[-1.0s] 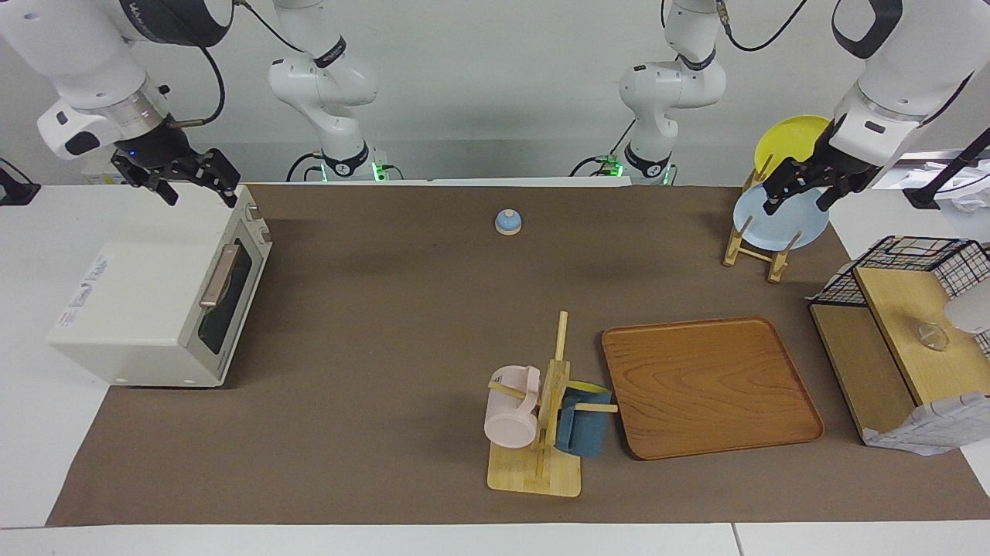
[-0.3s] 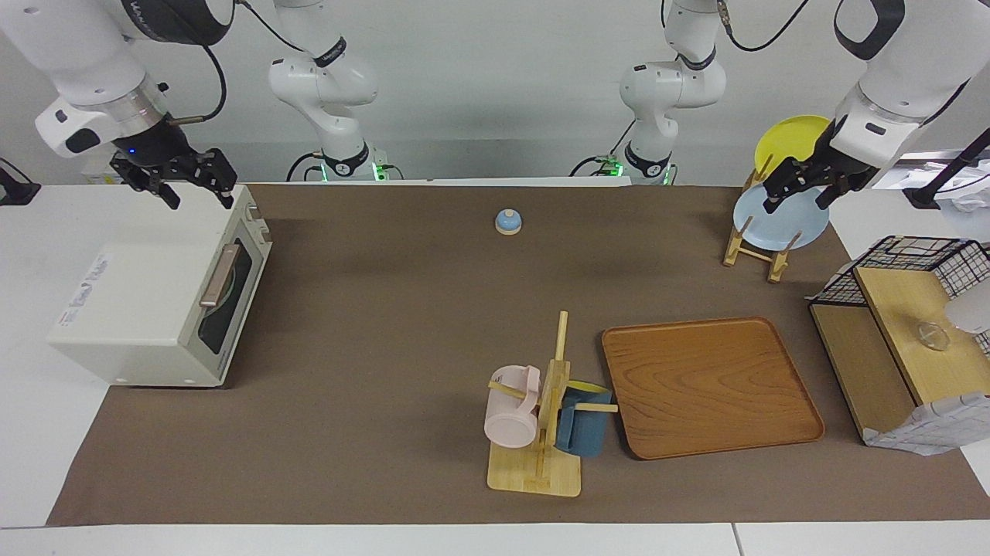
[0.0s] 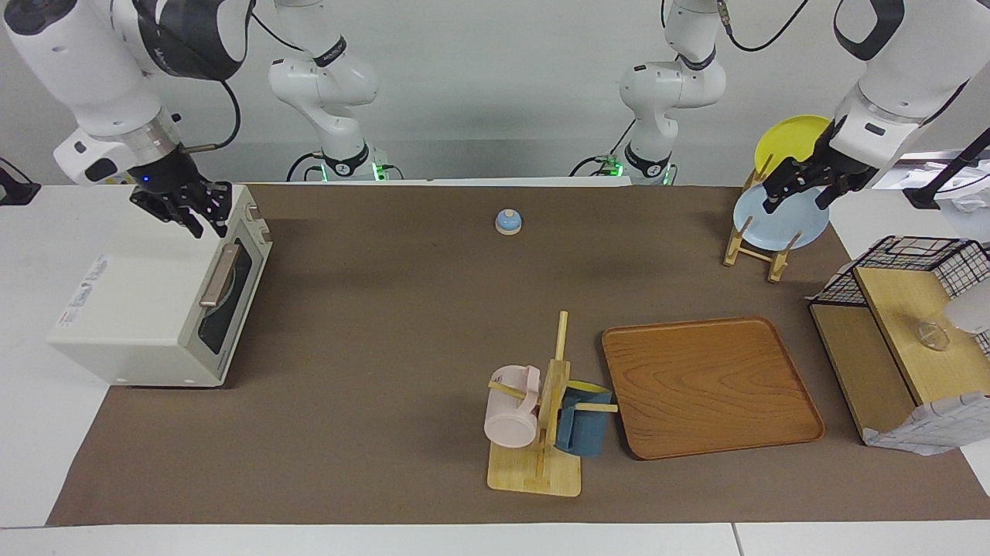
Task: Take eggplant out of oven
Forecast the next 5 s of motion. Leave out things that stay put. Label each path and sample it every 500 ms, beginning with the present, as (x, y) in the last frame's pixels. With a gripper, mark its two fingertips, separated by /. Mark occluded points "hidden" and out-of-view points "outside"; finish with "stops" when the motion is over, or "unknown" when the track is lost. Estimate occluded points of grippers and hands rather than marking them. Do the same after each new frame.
toaster oven door: (227, 297) (227, 297) (227, 297) (240, 302) (278, 318) stops
pale green plate: hidden hidden hidden (208, 287) (220, 290) (229, 290) stops
robot's right gripper: (199, 233)/(223, 233) (221, 278)/(222, 278) (221, 281)/(221, 281) (268, 293)/(269, 293) (320, 330)/(321, 330) (353, 326)/(354, 326) (272, 306)/(290, 310) (272, 306)/(292, 310) (264, 297)/(285, 300) (272, 297)/(292, 299) (275, 296)/(283, 296)

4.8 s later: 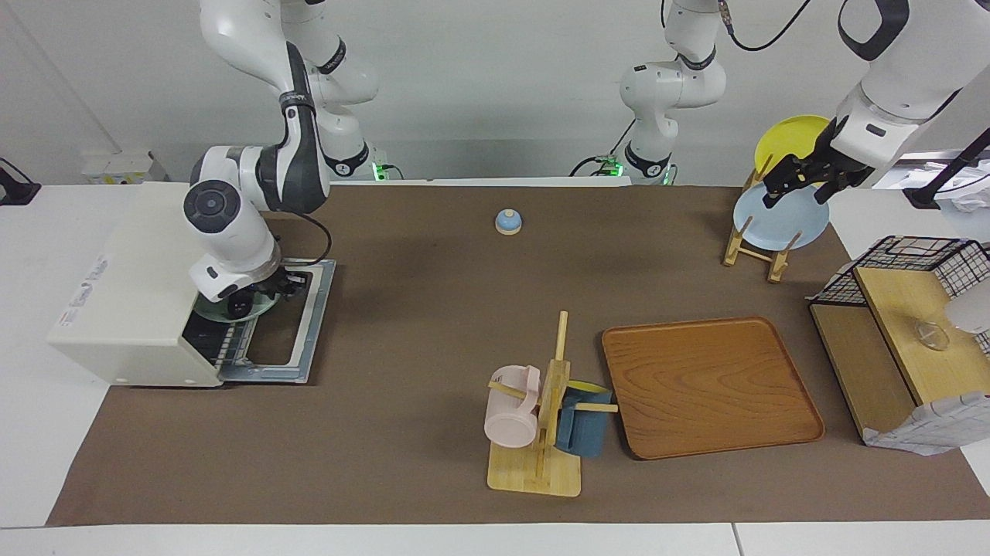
toaster oven door: (280, 320) (280, 320) (280, 320) (280, 320) (280, 320) (280, 320) (280, 320) (280, 320) (279, 317) (239, 302) (228, 297)
pale green plate: (230, 287) (233, 299) (333, 279) (481, 277) (510, 295) (521, 303) stops
dark purple eggplant: (234, 290) (234, 304) (330, 279) (476, 276) (506, 297) (518, 306) (518, 306) (553, 312) (665, 336) (703, 378) (708, 382)
robot's left gripper: (772, 203)/(819, 198) (772, 203)/(819, 197) (778, 205)/(826, 198) (788, 237)/(831, 228) (757, 265)/(798, 256) (604, 303)/(639, 288) (515, 318)/(545, 301) (524, 318)/(537, 311) (664, 348)/(679, 343) (708, 393)/(729, 389) (715, 335)/(761, 328)
robot's right gripper: (272, 296)/(288, 297) (279, 295)/(280, 295) (376, 274)/(377, 274) (538, 285)/(539, 286) (552, 307)/(567, 312) (429, 282)/(447, 286) (367, 297)/(367, 297) (341, 309)/(342, 310) (326, 315)/(326, 315) (273, 286)/(275, 286) (193, 202)/(235, 205)

